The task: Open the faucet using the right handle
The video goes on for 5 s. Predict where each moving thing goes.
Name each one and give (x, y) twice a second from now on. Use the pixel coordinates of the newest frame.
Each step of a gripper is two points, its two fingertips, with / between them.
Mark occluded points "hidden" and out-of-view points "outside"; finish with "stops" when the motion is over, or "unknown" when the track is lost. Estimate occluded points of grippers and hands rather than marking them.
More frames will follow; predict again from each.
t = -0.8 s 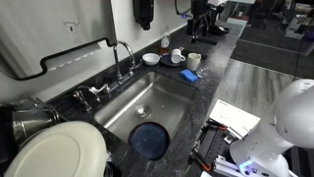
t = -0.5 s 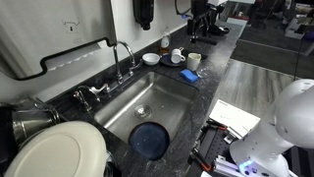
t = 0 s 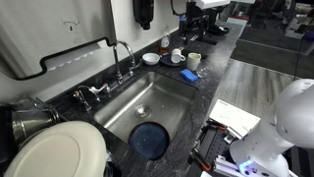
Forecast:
gripper: (200, 40)/(186, 44) (182, 49)/(165, 47) (164, 50)/(150, 42) (155, 44)/(142, 34) (157, 48)/(145, 38) (156, 55)/(145, 47) (153, 56)/(144, 48) (154, 58)/(145, 51) (156, 59)/(146, 52) (155, 63)/(145, 56) (151, 65)/(142, 57)

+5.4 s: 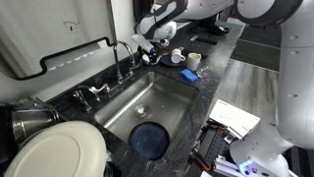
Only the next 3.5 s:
gripper: (150, 65)/(141, 58) (149, 69)/(140, 63) (146, 67)/(141, 63) (145, 65)/(143, 64) (145, 66)/(144, 65) (146, 68)/(145, 67) (146, 69)/(145, 68) (149, 66)/(147, 65)

